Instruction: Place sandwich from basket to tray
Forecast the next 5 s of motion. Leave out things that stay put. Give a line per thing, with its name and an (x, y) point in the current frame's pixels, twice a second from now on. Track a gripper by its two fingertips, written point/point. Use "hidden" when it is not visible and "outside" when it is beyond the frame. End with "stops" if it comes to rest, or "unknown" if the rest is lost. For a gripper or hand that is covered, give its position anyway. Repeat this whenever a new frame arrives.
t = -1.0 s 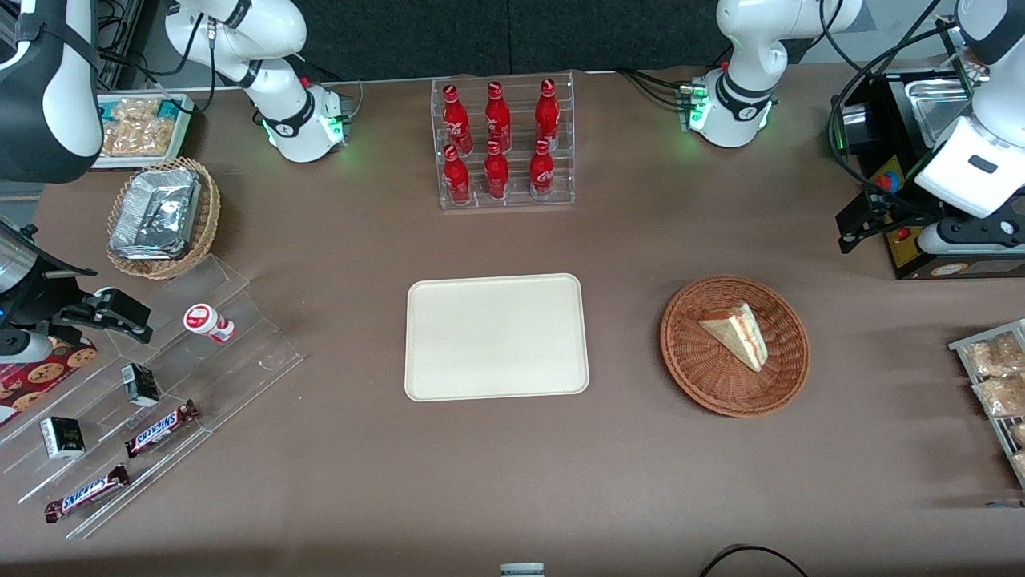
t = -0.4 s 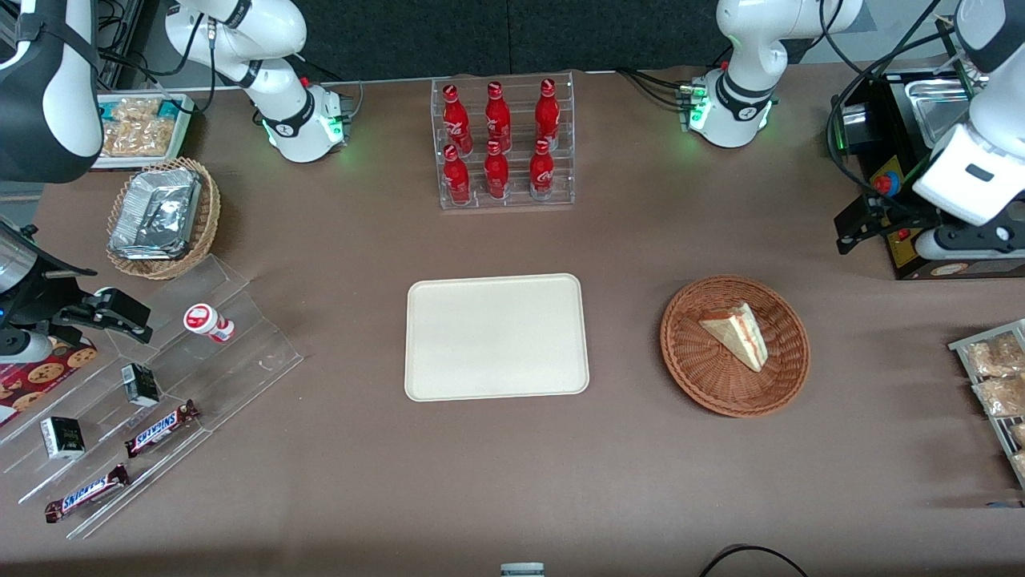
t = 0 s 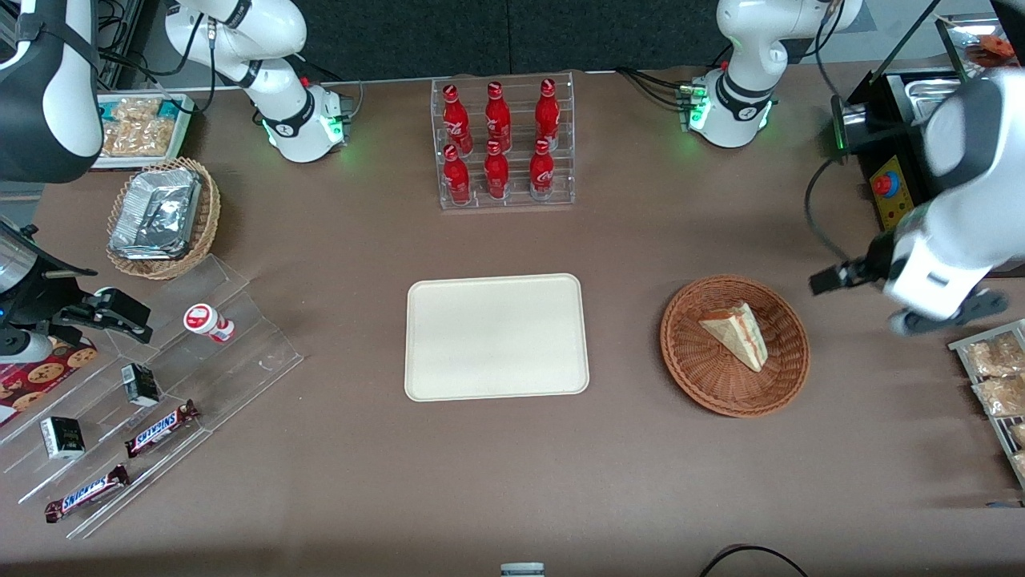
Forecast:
triangular sandwich: (737, 335) (737, 335) (737, 335) (728, 339) (704, 348) hidden (514, 330) (507, 330) stops
gripper: (815, 289)/(869, 275) (755, 357)/(791, 329) (727, 354)/(756, 327) (733, 346)/(746, 335) (723, 359)/(734, 352) (579, 337)/(589, 335) (515, 326)/(524, 326) (504, 328)/(512, 328) (490, 331)/(517, 332) (498, 329)/(545, 332) (593, 299)/(643, 306)

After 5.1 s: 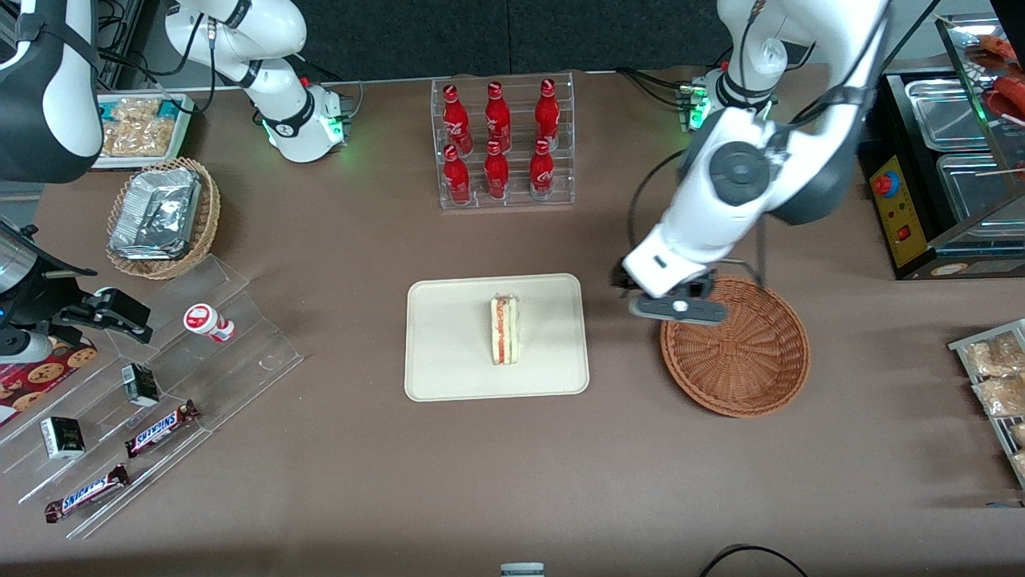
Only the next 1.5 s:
gripper: (622, 295)/(673, 301) (744, 290)/(796, 298) (819, 263)/(877, 268) (858, 245)/(925, 249)

